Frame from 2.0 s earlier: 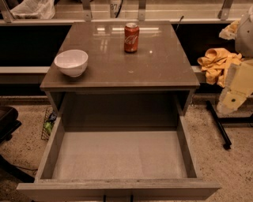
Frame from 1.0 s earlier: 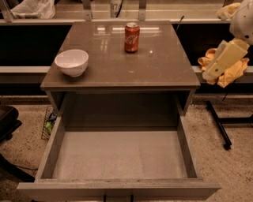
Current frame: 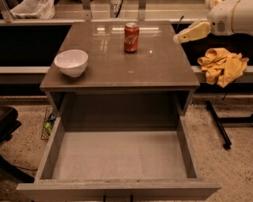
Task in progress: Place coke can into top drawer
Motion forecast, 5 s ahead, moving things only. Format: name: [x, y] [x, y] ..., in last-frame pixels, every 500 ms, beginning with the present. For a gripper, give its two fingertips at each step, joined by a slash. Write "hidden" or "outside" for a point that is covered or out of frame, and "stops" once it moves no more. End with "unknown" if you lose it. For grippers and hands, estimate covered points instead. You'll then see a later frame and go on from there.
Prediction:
robot gripper: [175, 40]/[178, 36] [173, 39]/[175, 35] [166, 39]/[169, 34] [148, 37]/[151, 32] [138, 38]/[141, 32] [135, 37]/[137, 31] [132, 36]/[134, 30] [126, 37]/[128, 30] [123, 36]/[126, 30] [123, 34]/[126, 28] [123, 32]/[127, 26]

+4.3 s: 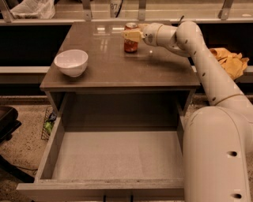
red coke can: [131, 37] [132, 36] [132, 35] [137, 36] [151, 42] [165, 58] [179, 89] [173, 93] [155, 101] [140, 105] [126, 110]
robot gripper: [123, 34]/[126, 29] [123, 32]/[127, 27] [123, 30]/[127, 25] [128, 31]/[133, 25] [142, 38]/[148, 29] [156, 55]/[164, 44] [170, 89]/[178, 74] [164, 93]/[171, 78] [145, 103]/[153, 86] [132, 107]/[138, 89] [118, 113]/[124, 94]

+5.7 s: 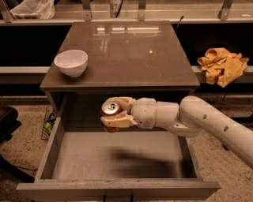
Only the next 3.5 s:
red coke can: [111, 117] [109, 118] [100, 127] [92, 136] [89, 141] [88, 144] stops
robot gripper: [102, 120]/[107, 102] [100, 121]/[105, 103] [91, 130]/[96, 113] [83, 139]/[87, 122] [80, 144]/[84, 127] [79, 147]/[83, 129] stops

